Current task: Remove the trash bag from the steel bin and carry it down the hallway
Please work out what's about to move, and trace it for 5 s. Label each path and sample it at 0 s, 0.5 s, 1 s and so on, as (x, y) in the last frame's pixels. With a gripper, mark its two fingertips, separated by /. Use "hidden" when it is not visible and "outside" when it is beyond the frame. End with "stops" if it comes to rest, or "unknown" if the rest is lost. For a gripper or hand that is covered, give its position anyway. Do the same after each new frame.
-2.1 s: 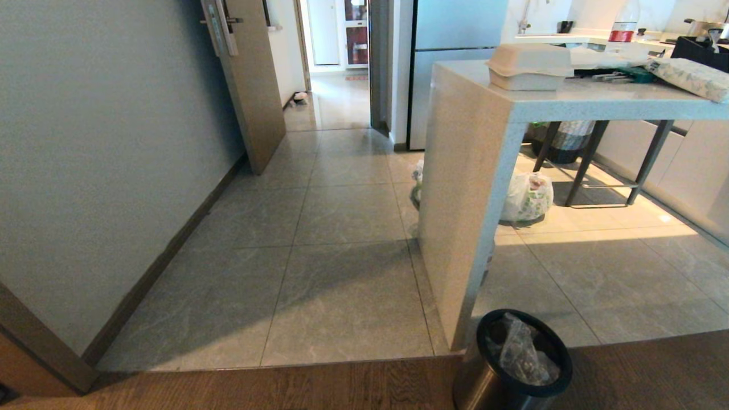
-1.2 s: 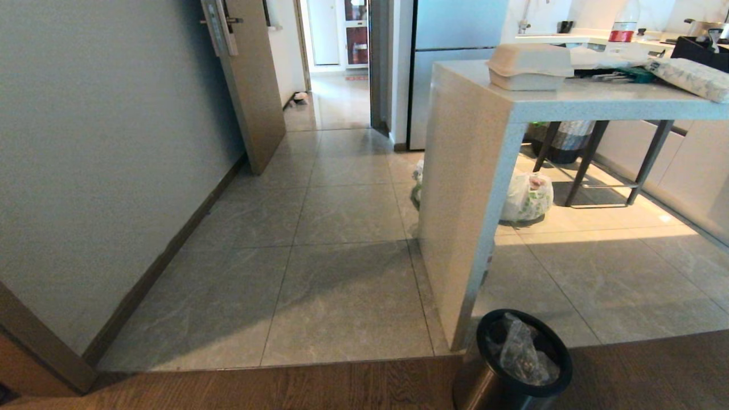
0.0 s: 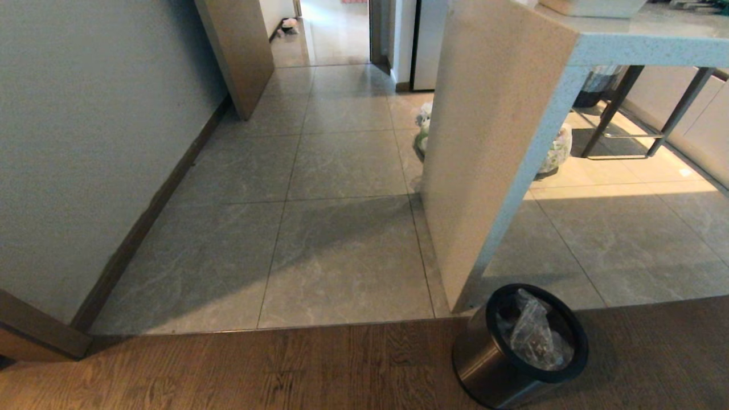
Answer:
steel bin outer shell with black rim: (519, 345) (525, 332) (532, 322) (537, 317) stops
clear plastic trash bag: (535, 334) (543, 326) (552, 319) (557, 316) stops
robot's right gripper: outside outside outside outside outside outside (626, 340)/(627, 340) (558, 321)/(580, 322) (514, 300)/(549, 303) (493, 296)/(533, 300) (484, 291)/(525, 294)

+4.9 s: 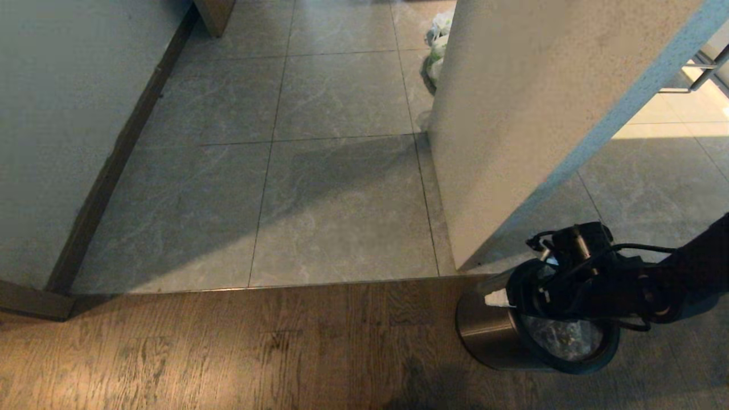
steel bin outer shell with black rim: (538, 317) (538, 317) (538, 317) (540, 316) (549, 310) (574, 299) (615, 295) (635, 289) (652, 301) (676, 304) (690, 313)
clear plastic trash bag: (558, 315) (558, 315) (558, 315) (560, 315) (557, 314) hidden hidden hidden (540, 317) stops
robot's right gripper: (485, 292)/(526, 296) (482, 289)/(524, 292) (484, 294)/(510, 295) (497, 294)/(506, 294) (505, 286)/(515, 286) (534, 275)/(545, 273) (615, 271)/(627, 267) (717, 262)/(728, 258) outside outside outside

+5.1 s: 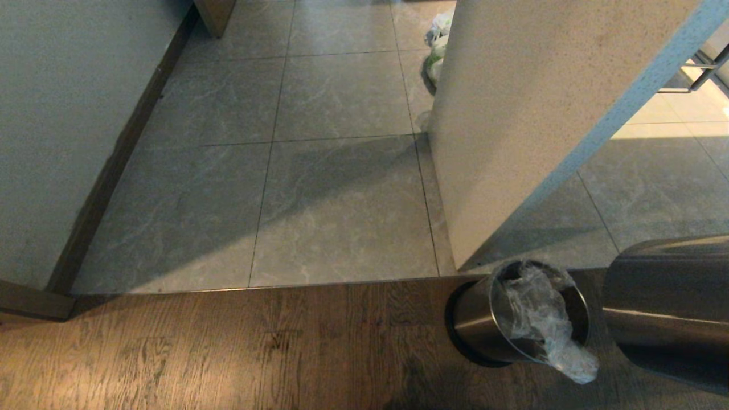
steel bin outer shell with black rim: (693, 315) (701, 330) (709, 345) (714, 360) (710, 369) stops
robot's right gripper: outside outside outside outside outside outside outside outside (663, 223)/(665, 224) (644, 327)/(647, 327) (581, 313)/(623, 316)

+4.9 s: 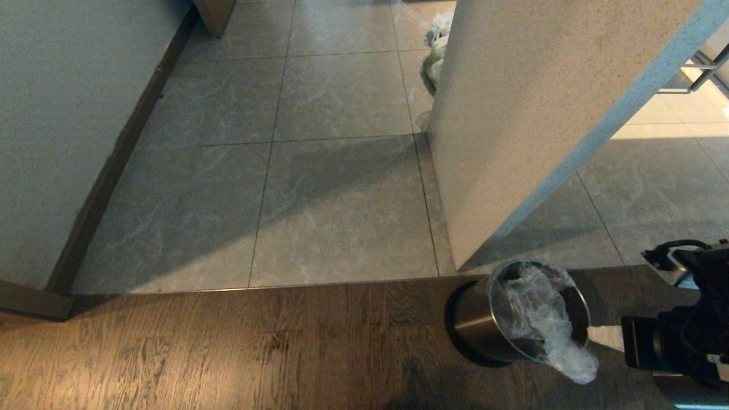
clear plastic trash bag: (544, 319) (544, 319) (544, 319) (544, 317) (544, 314) (540, 312) (539, 309) (540, 307) (541, 304) (561, 290) (591, 279)
robot's right gripper: (589, 318)/(629, 320) (538, 308)/(589, 310) (513, 318)/(566, 319) (504, 314)/(556, 315) (506, 301)/(559, 305) (494, 295)/(543, 300) (495, 291)/(531, 295) (514, 289)/(515, 289) (532, 272)/(534, 272) (583, 248)/(585, 248) (650, 230)/(652, 230)

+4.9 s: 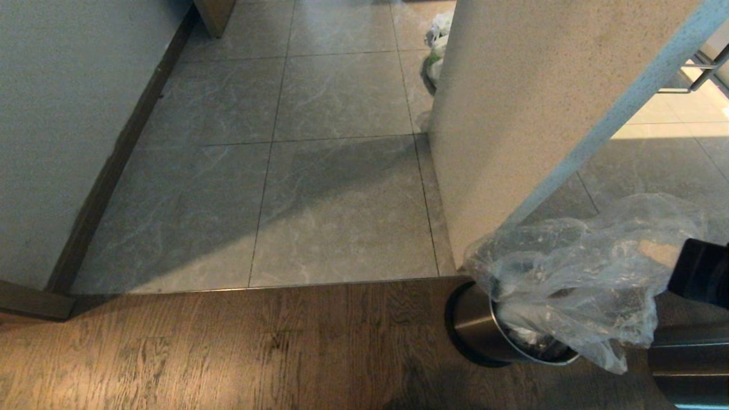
clear plastic trash bag: (585, 279) (616, 285) (633, 298) (640, 311) (627, 319) (619, 325) stops
robot's right gripper: (641, 231)/(643, 231) outside outside outside outside outside outside outside stops

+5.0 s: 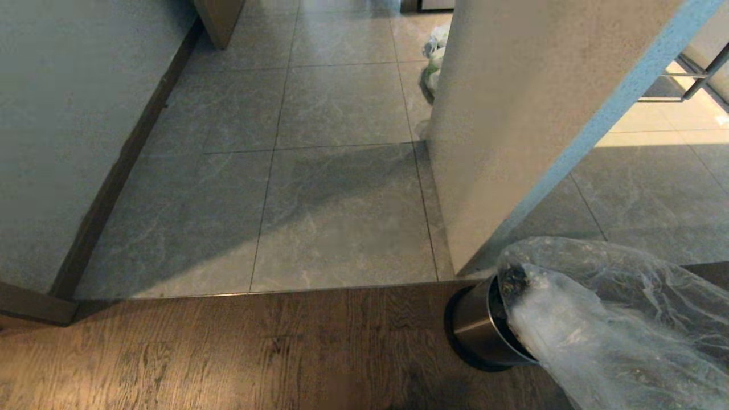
steel bin outer shell with black rim: hidden hidden hidden hidden (704, 393) (704, 393) (709, 396) (714, 399) (718, 401) hidden hidden
clear plastic trash bag: (620, 329) (621, 333) (623, 341) (625, 353) (630, 376) hidden hidden hidden (619, 402) (622, 402) (625, 402)

